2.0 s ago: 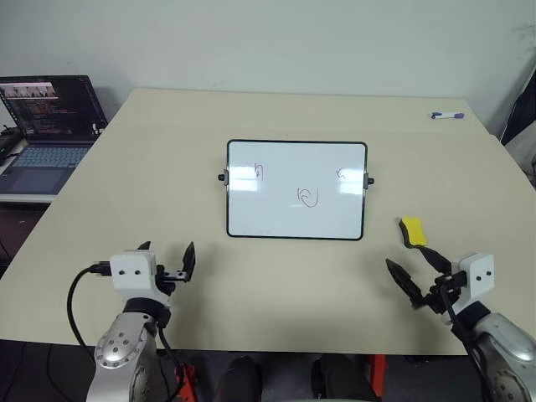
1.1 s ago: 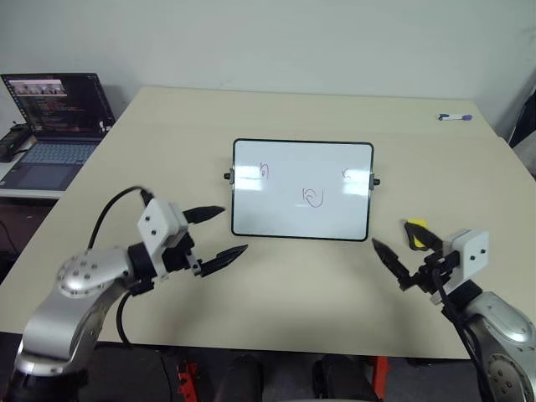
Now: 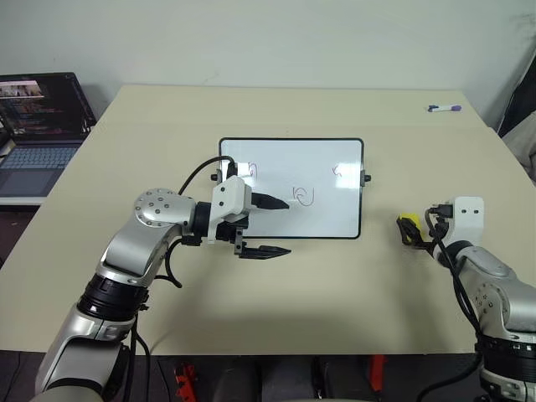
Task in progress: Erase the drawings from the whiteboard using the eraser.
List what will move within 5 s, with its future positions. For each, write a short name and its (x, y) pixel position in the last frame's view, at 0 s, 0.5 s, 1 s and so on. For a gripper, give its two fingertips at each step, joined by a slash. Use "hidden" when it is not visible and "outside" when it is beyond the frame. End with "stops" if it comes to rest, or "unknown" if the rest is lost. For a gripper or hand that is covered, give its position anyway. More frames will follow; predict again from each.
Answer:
yellow and black eraser: (410, 229) (410, 228) (410, 229) (410, 229) (410, 228) (408, 225) (356, 169) (345, 168) (348, 167) (342, 191) (350, 182)
left gripper: (290, 207)/(291, 251) (291, 209)/(292, 254) (291, 208)/(293, 252) (291, 208)/(293, 252) (284, 204)/(290, 247) (267, 196)/(281, 234) (273, 174)/(296, 208) (272, 189)/(292, 223) (272, 192)/(291, 225) (271, 193)/(290, 225) (254, 198)/(276, 227)
right gripper: (397, 219)/(424, 216) (397, 218)/(421, 214) (405, 212)/(433, 213) (395, 217)/(427, 216) (392, 219)/(421, 216) (395, 217)/(416, 213) (340, 165)/(363, 158) (332, 168)/(353, 159) (337, 168)/(356, 158) (330, 193)/(348, 182) (334, 178)/(356, 172)

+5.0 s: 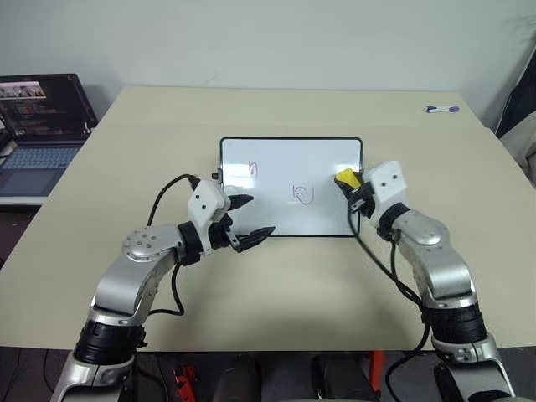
yellow and black eraser: (350, 182) (340, 226) (314, 198) (312, 177) (315, 182) (317, 194) (315, 209) (321, 213) (328, 217) (328, 205) (302, 191)
left gripper: (254, 198)/(276, 227) (235, 219)/(257, 247) (239, 218)/(261, 247) (242, 221)/(262, 251) (241, 223)/(260, 253) (242, 223)/(261, 254) (240, 222)/(260, 251) (228, 211)/(252, 238) (216, 201)/(243, 225) (209, 195)/(237, 215) (204, 190)/(234, 210)
right gripper: (334, 178)/(356, 172) (319, 227)/(338, 215) (301, 202)/(313, 187) (302, 182)/(314, 167) (306, 187)/(318, 173) (308, 200)/(319, 185) (307, 214)/(312, 198) (308, 216)/(319, 201) (310, 217)/(325, 204) (307, 202)/(326, 192) (284, 191)/(302, 179)

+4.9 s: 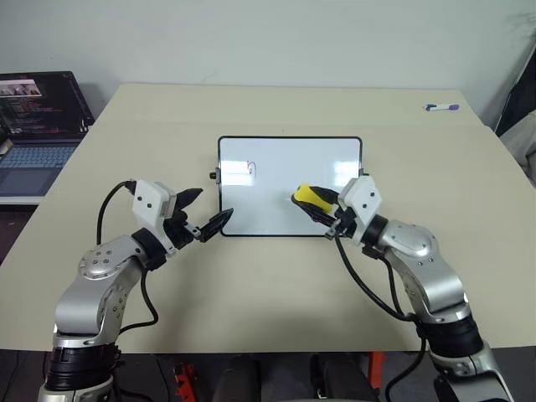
yellow and black eraser: (312, 199) (265, 159) (255, 181) (252, 165) (252, 165) (279, 187) (368, 213) (396, 234) (399, 226) stops
left gripper: (203, 189)/(234, 209) (209, 193)/(238, 214) (200, 185)/(229, 206) (201, 185)/(229, 206) (205, 187)/(233, 209) (216, 185)/(243, 209) (270, 188)/(288, 222) (335, 218)/(336, 260) (342, 227)/(342, 268) (232, 185)/(261, 206) (163, 233)/(204, 234)
right gripper: (291, 198)/(311, 187) (254, 165)/(266, 148) (250, 188)/(252, 171) (248, 173)/(251, 156) (247, 173)/(251, 156) (270, 192)/(278, 176) (351, 208)/(372, 200) (383, 228)/(405, 224) (385, 218)/(414, 216) (360, 242)/(399, 229) (387, 245)/(425, 240)

